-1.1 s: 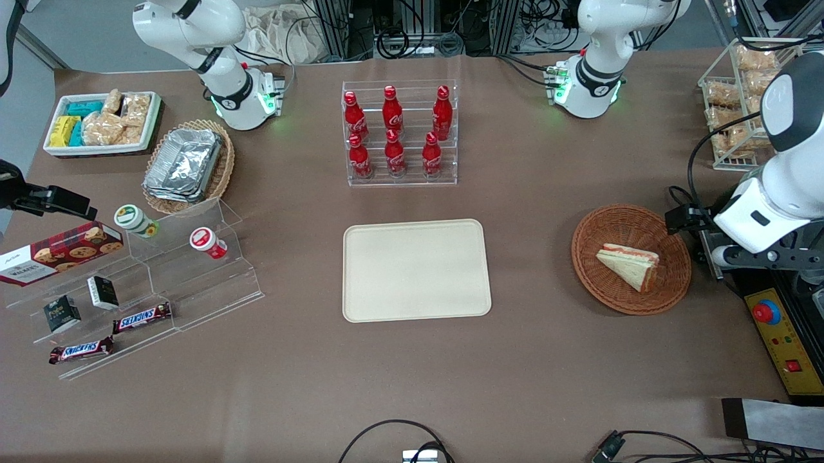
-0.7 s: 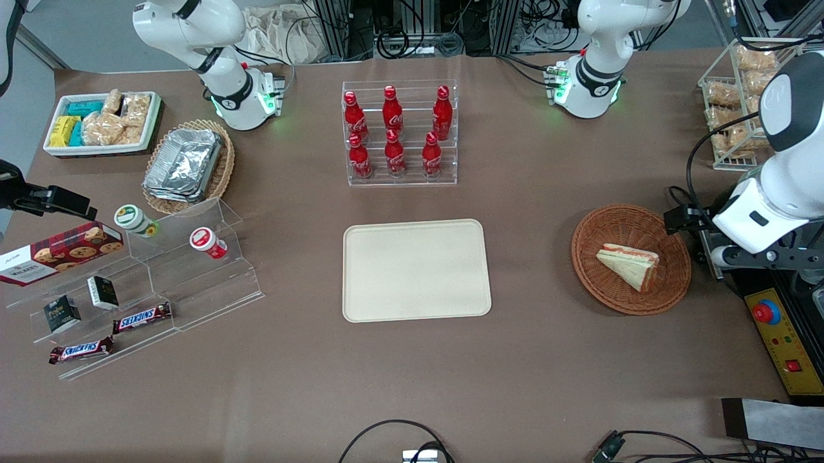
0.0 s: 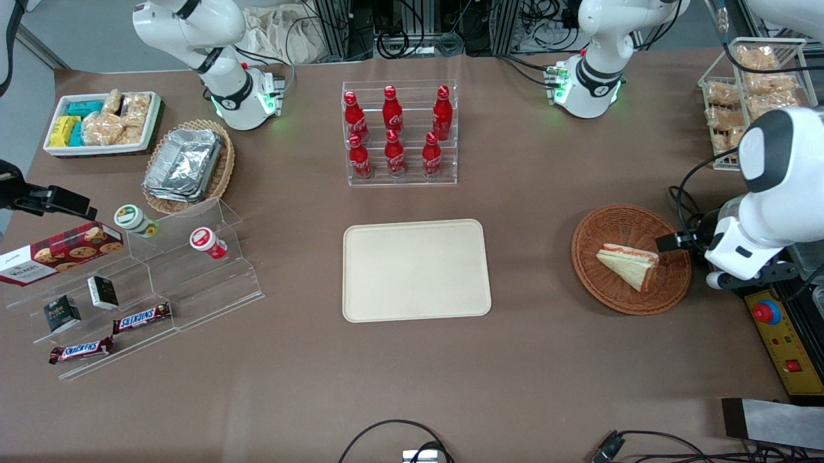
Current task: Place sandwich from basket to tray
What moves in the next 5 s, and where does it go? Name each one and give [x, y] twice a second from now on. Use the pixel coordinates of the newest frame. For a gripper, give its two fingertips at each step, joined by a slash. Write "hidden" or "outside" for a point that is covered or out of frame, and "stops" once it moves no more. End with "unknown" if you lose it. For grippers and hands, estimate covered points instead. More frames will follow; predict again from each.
gripper: [661, 247]/[703, 239] [646, 258]/[678, 241] [642, 262]/[671, 243] [638, 264]/[665, 245] [635, 267]/[658, 247] [633, 270]/[652, 254] [640, 266]/[649, 258] [654, 253]/[664, 252] [521, 242]/[530, 242] [459, 253]/[467, 254] [459, 259]/[466, 259]

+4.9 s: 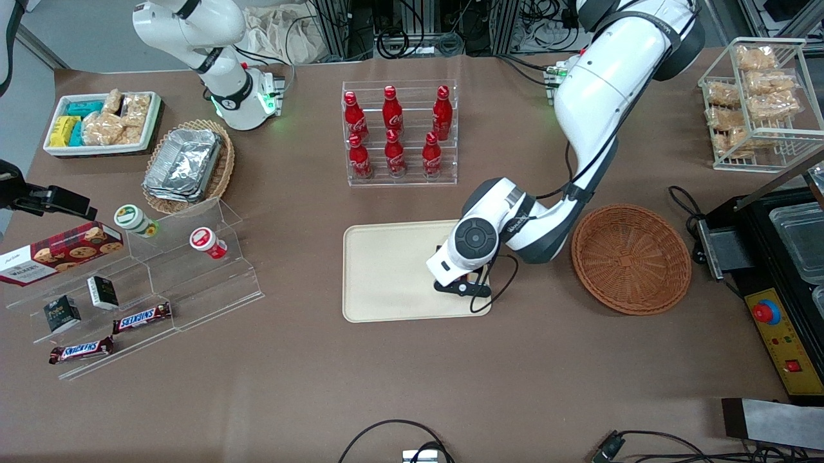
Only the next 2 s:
gripper: [458, 258]/[466, 259] [452, 262]/[478, 264] [492, 244]/[531, 243] [574, 202]/[618, 204] [657, 209]/[706, 209]

